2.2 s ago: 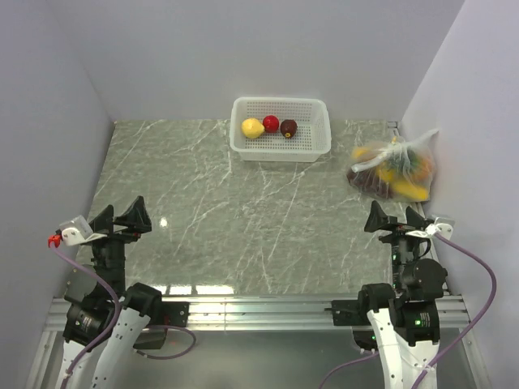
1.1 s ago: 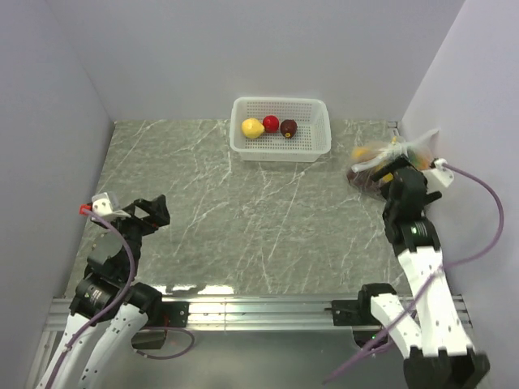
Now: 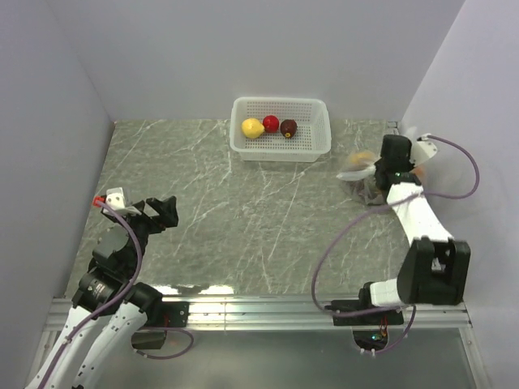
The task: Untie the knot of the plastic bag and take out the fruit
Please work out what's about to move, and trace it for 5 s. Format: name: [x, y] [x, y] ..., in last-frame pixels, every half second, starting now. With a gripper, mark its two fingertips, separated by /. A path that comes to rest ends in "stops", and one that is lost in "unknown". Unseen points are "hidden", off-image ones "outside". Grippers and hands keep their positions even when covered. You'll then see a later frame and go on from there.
clear plastic bag: [384, 174] [306, 203] [263, 223] [263, 224] [264, 224] [265, 224] [265, 212] stops
orange toy pineapple: [408, 176] hidden [283, 194] [281, 196] [280, 196] [282, 196] stops
bunch of red grapes: [367, 190] [299, 225] [261, 245] [261, 247] [261, 247] [261, 247] [252, 237] [250, 233] stops
yellow bell pepper: hidden [307, 208] [260, 225] [259, 225] [259, 225] [261, 224] [256, 208] stops
round yellow-orange fruit: [362, 160] [278, 203] [236, 222] [236, 221] [238, 220] [240, 218] [232, 213] [232, 211] [233, 210] hidden [235, 203]
robot's left gripper: [145, 201]/[174, 196] [171, 200]/[198, 199] [202, 208]/[223, 206] [219, 214]/[237, 211] [239, 228]/[254, 227] [249, 224]/[249, 224] [212, 207]/[212, 207] [200, 202]/[221, 195] [219, 214]/[241, 207] [227, 210]/[247, 200] [236, 208]/[241, 205]
robot's right gripper: [389, 165]/[389, 165] [311, 178]/[311, 178] [248, 202]/[267, 208] [269, 189]/[288, 188] [259, 214]/[271, 209] [267, 213]/[267, 213] [314, 211]/[314, 211] [292, 212]/[310, 208] [286, 210]/[304, 198] [300, 202]/[300, 202] [300, 204]/[300, 204]

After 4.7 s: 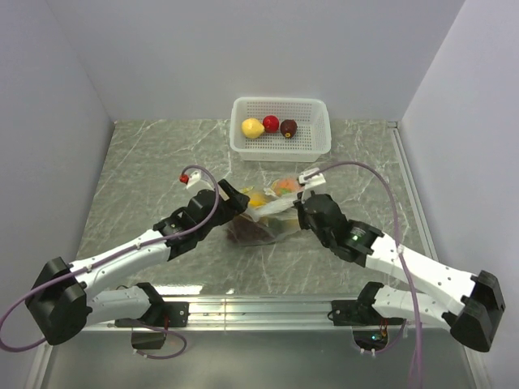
orange toy pineapple: [284, 195] [284, 193] [281, 193] [280, 193] [280, 193] [279, 193] [277, 197] [279, 207] stops
bunch of red grapes: [249, 233] [249, 234] [248, 237] [247, 239] [247, 240] [247, 240] hidden hidden hidden hidden [256, 241]
yellow bell pepper: [255, 205] [254, 207] [252, 211] [252, 213] [252, 214] hidden hidden [261, 216] [260, 220] stops
round yellow-orange fruit: hidden [235, 203] [231, 207] [230, 209] hidden hidden [224, 206] [232, 209] stops
robot's left gripper: [229, 208]/[248, 197] [233, 211]/[233, 211] [217, 213]/[221, 212] [206, 191]/[232, 195] [247, 206]/[267, 223] [259, 219]/[278, 237] [257, 227]/[277, 244] [255, 256]/[266, 265] [251, 263]/[259, 269] [254, 260]/[263, 265] [246, 255]/[251, 257]
robot's right gripper: [300, 206]/[300, 206] [317, 197]/[317, 197] [322, 207]/[326, 210] [302, 189]/[321, 183] [279, 202]/[297, 186] [279, 202]/[287, 194] [290, 182]/[290, 182] [303, 174]/[303, 174] [299, 182]/[319, 181] [284, 214]/[307, 213] [325, 225]/[325, 225]

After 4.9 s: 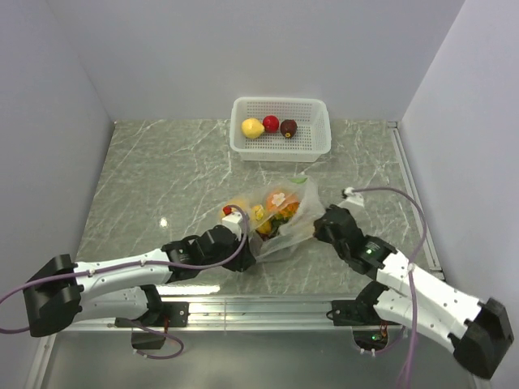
long yellow fruit: [300, 230] [299, 227] [299, 223] [298, 223] [298, 222] [297, 220] [297, 220] [295, 219] [294, 217] hidden hidden
robot's left gripper: [249, 258]/[255, 261] [222, 246]/[224, 246] [210, 233]/[232, 228] [209, 216]/[237, 213] [223, 212]/[251, 212] [241, 213]/[241, 213] [239, 212]/[239, 212] [233, 211]/[233, 211] [234, 211]/[234, 211] [233, 213]/[233, 213] [237, 223]/[237, 223]
robot's right gripper: [316, 222]/[316, 222] [311, 236]/[313, 237] [316, 202]/[338, 205] [295, 190]/[323, 186] [287, 199]/[315, 195] [330, 202]/[330, 202] [329, 202]/[329, 202] [315, 180]/[335, 181] [276, 209]/[285, 207] [279, 241]/[294, 239] [271, 234]/[290, 230]

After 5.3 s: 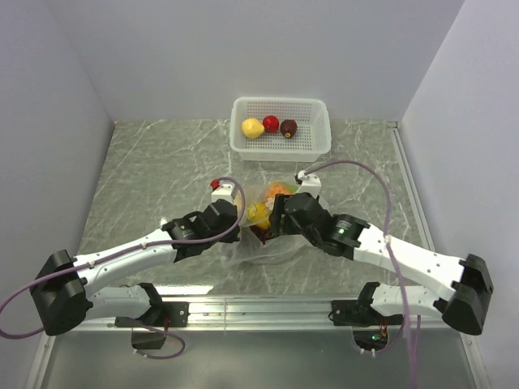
clear plastic bag: [269, 224] [273, 222] [276, 215] [273, 208] [270, 209] [269, 212] [265, 211] [263, 215] [270, 211] [272, 207] [268, 206]
orange toy pineapple: [279, 199] [279, 199] [277, 195] [277, 182] [271, 191] [285, 179] [308, 156] [314, 185] [310, 122] [319, 107] [298, 135]
bunch of red grapes: [259, 234] [259, 234] [259, 235] [259, 232] [259, 231] [262, 227] [260, 226] [256, 226] [255, 223] stops
red pomegranate: [271, 123] [271, 123] [271, 123] [271, 123] [271, 123] [271, 123] [271, 123] [271, 123] [271, 123] [271, 123] [260, 122]
robot's left gripper: [239, 229]/[239, 229] [242, 226]/[242, 226] [244, 222]/[244, 222] [242, 219]/[242, 219] [236, 209]/[236, 209] [236, 224]/[236, 224] [230, 215]/[230, 215] [222, 217]/[222, 217] [227, 216]/[227, 216] [228, 215]/[228, 215] [223, 213]/[223, 213]
robot's right gripper: [271, 218]/[292, 217] [271, 224]/[294, 225] [279, 221]/[279, 221] [274, 203]/[274, 203] [271, 223]/[271, 223] [273, 205]/[273, 205] [298, 183]/[298, 183] [303, 213]/[303, 213] [296, 149]/[296, 149] [308, 130]/[308, 130] [293, 126]/[309, 138]

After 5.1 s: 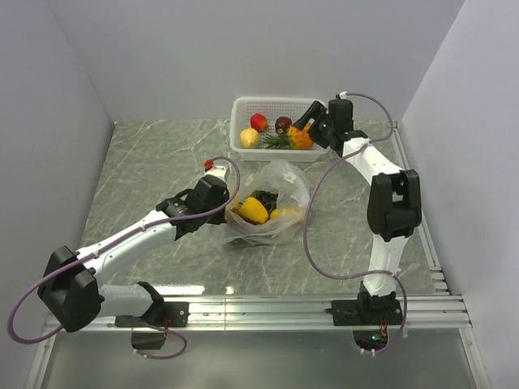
clear plastic bag: [268, 206] [267, 206] [266, 207] [269, 207] [258, 226] stops
bunch of red grapes: [252, 222] [252, 222] [252, 222] [251, 222] [245, 234] [244, 235] [246, 236] [245, 235] [243, 231] [252, 190] [273, 133]
robot's left gripper: [223, 213]/[223, 213] [222, 212]/[222, 212] [222, 211]/[222, 211] [221, 212]/[221, 212] [218, 228]/[219, 228] [217, 229]/[217, 229] [217, 228]/[217, 228] [212, 226]/[212, 226] [215, 227]/[215, 227] stops
robot's right gripper: [294, 125]/[309, 137] [271, 126]/[291, 120] [252, 202]/[259, 197] [253, 232]/[260, 227] [241, 265]/[253, 254] [239, 238]/[251, 229] [238, 238]/[245, 233] [256, 237]/[256, 237] [246, 231]/[246, 231] [238, 192]/[238, 192] [280, 115]/[280, 115]

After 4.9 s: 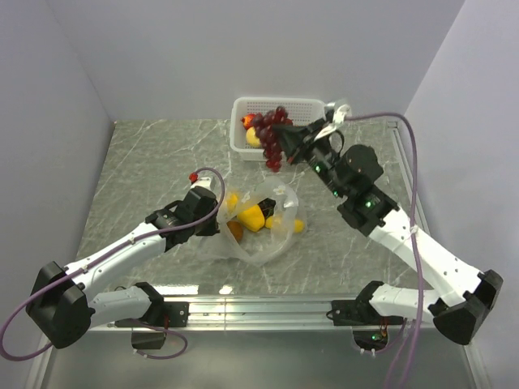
bunch of red grapes: [271, 135] [287, 119] [273, 134] stops
yellow bell pepper: [251, 217] [251, 217] [251, 217] [251, 217] [251, 217] [251, 218] [252, 220] [251, 220] [245, 217] [254, 162] [299, 107]
dark maroon round fruit: [284, 126] hidden [297, 122] [302, 122] stops
robot's right gripper: [274, 125]/[274, 125] [288, 109]/[288, 109] [276, 103]/[296, 103] [247, 146]/[263, 136] [234, 231]/[244, 219] [244, 222]/[260, 211] [237, 215]/[255, 205] [243, 221]/[260, 209] [236, 224]/[250, 208] [249, 155]/[268, 143] [294, 102]/[313, 106]

